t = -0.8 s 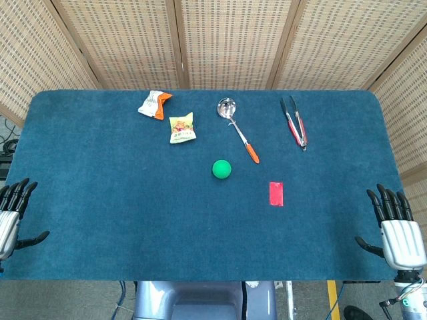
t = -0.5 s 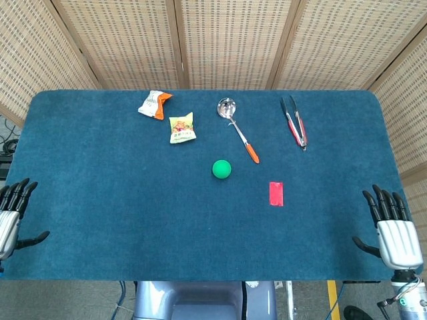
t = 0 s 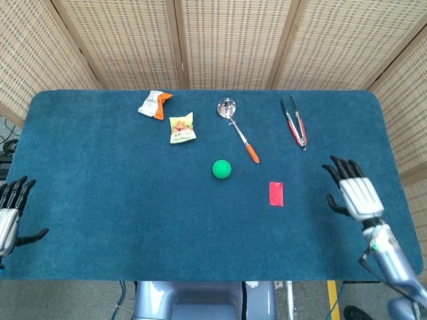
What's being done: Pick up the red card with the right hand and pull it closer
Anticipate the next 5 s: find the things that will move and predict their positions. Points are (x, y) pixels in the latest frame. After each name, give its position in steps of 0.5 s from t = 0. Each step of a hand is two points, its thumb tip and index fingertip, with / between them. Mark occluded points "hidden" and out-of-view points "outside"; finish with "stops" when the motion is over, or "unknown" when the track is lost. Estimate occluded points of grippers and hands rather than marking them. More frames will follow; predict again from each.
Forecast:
right robot hand: (328, 195)/(323, 166) (295, 175)/(288, 163) (283, 187)/(277, 174) (278, 191)/(272, 179) (277, 197)/(271, 185) (282, 188)/(274, 172) (281, 185)/(274, 170) (276, 192)/(271, 180) (276, 192)/(271, 182) (276, 190)/(272, 184) (276, 191)/(273, 186)

